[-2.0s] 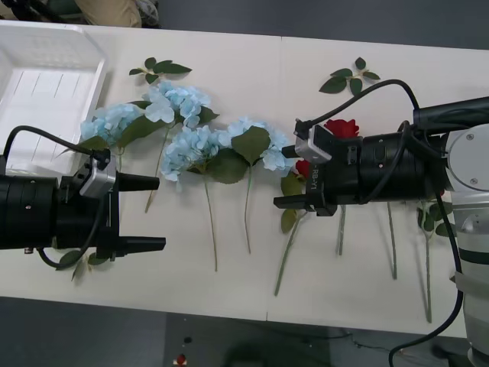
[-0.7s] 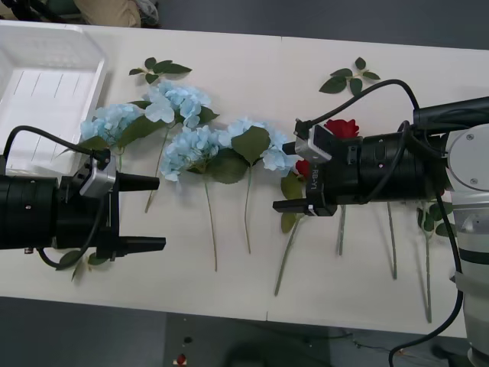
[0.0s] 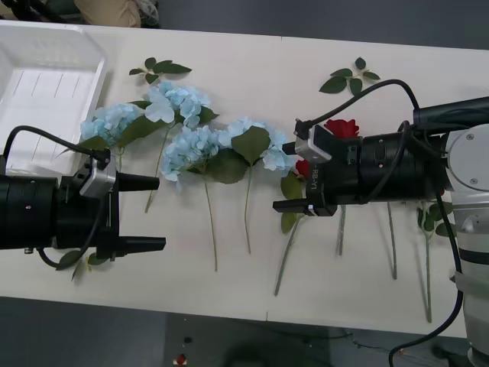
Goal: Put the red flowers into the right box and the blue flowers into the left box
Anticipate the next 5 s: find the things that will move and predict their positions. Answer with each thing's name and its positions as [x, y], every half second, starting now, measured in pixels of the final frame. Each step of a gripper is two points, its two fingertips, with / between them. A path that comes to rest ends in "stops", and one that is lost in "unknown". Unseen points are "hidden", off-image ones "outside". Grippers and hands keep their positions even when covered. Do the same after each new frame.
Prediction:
blue hydrangea: [117, 147] [117, 147] [117, 147] [117, 147] [117, 147] [117, 147] [117, 147] [118, 147] [83, 122] [40, 90] [12, 69]
robot's left gripper: [163, 240]/[158, 187] [164, 240]/[159, 187] [131, 203]/[128, 162] [79, 168]/[61, 167] [98, 147]/[70, 161] [119, 137]/[87, 152] [138, 150]/[104, 156] [128, 163]/[119, 163] [111, 150]/[111, 150] [34, 116]/[34, 115] outside
robot's right gripper: [274, 202]/[283, 152] [280, 211]/[288, 163] [348, 209]/[363, 188] [425, 186]/[472, 200] [421, 200]/[467, 214] [415, 214]/[459, 226] [405, 218]/[439, 225] [427, 219]/[427, 219] [448, 182]/[448, 182] outside outside

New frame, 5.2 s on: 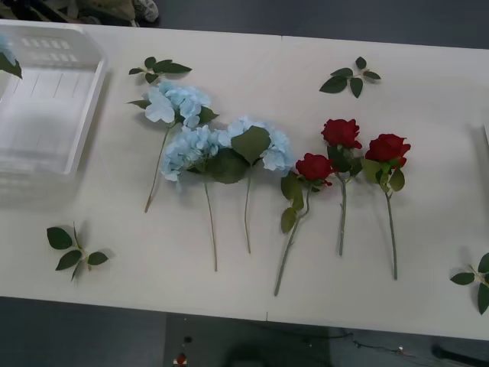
blue hydrangea: [2, 61] [14, 86] [14, 89] stops
blue hydrangea: [173, 124] [173, 124] [173, 124] [173, 124] [173, 124] [176, 125] [181, 127] [186, 128] [141, 87] [65, 39] [27, 54]
red rose: [387, 183] [387, 183] [387, 183] [387, 183] [387, 183] [387, 185] [387, 186] [387, 188] [437, 173] hidden hidden
robot's left gripper: outside outside [10, 70]/outside [88, 120]/[50, 103] [139, 158]/[104, 141] [161, 179]/[132, 159] [165, 187]/[143, 169] [156, 178]/[156, 178] [97, 130]/[97, 130] outside outside
robot's right gripper: outside outside outside [429, 182]/[471, 182] [381, 188]/[418, 195] [358, 188]/[394, 191] [370, 191]/[388, 192] [383, 191]/[384, 191] outside outside outside

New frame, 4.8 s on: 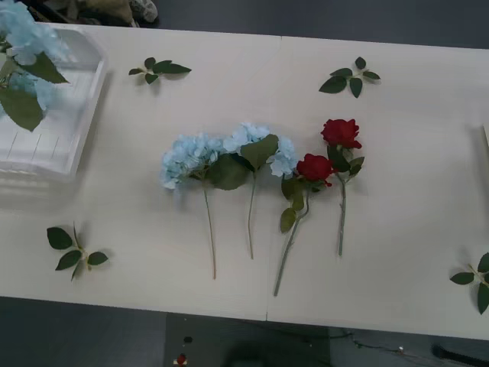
blue hydrangea: [23, 44] [33, 69] [41, 88] stops
blue hydrangea: [202, 180] [202, 180] [202, 180] [202, 180] [202, 180] [202, 179] [204, 178] [204, 174] [192, 171] [136, 143] [70, 103]
red rose: [342, 167] [342, 167] [342, 167] [342, 167] [342, 167] [342, 167] [342, 167] [344, 167] [346, 164] [394, 144] [457, 115]
robot's left gripper: outside outside outside outside [80, 144]/[51, 138] [168, 185]/[139, 181] [209, 181]/[181, 186] [221, 176]/[193, 173] [206, 172]/[205, 171] [152, 157]/[151, 157] [2, 102]/[1, 102]
robot's right gripper: outside outside outside [447, 145]/outside [368, 154]/[404, 160] [321, 157]/[355, 166] [325, 152]/[359, 162] [330, 149]/[353, 153] [341, 152]/[343, 152] [372, 132]/[373, 132] outside

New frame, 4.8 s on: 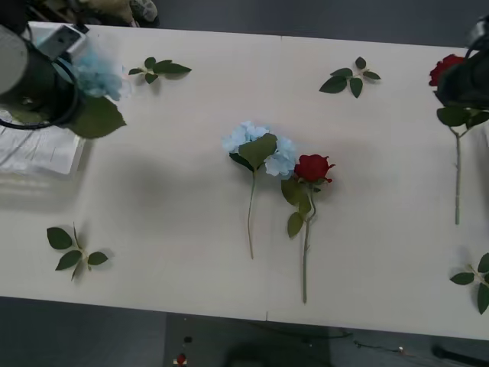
blue hydrangea: [70, 103] hidden [2, 126] [9, 127] stops
blue hydrangea: [258, 167] [258, 167] [258, 167] [258, 167] [258, 167] [258, 167] [258, 167] [258, 167] [258, 167] [258, 167] [270, 167]
robot's left gripper: [65, 106]/[64, 106] outside outside outside [3, 97]/outside [127, 157]/[104, 148] [206, 202]/[185, 187] [236, 199]/[214, 187] [253, 202]/[232, 189] [267, 220]/[244, 202] [254, 211]/[253, 211]
robot's right gripper: [449, 102]/[452, 102] outside outside outside outside [445, 155]/[487, 155] [375, 191]/[414, 191] [303, 198]/[339, 196] [284, 209]/[319, 207] [283, 209]/[312, 207] [305, 205]/[306, 205]

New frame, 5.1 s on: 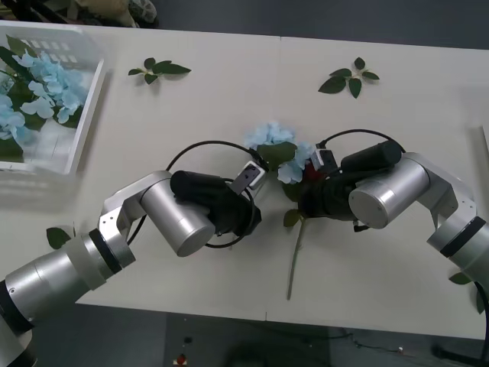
blue hydrangea: [274, 167] [240, 124] [83, 86] [36, 98] [20, 119] [39, 140] stops
red rose: [305, 205] [324, 198] [434, 143] hidden hidden hidden hidden hidden hidden hidden hidden
robot's left gripper: [251, 208]/[251, 208] [215, 163]/[215, 163] [27, 134]/[27, 134] outside outside outside outside [70, 155]/[29, 124] [155, 177]/[120, 149] [181, 193]/[155, 154] [220, 200]/[203, 164]
robot's right gripper: [306, 205]/[306, 205] [326, 197]/[326, 197] [436, 147]/[437, 147] outside outside outside outside [460, 165]/outside [378, 194]/[396, 157] [324, 219]/[325, 173] [317, 224]/[316, 177]

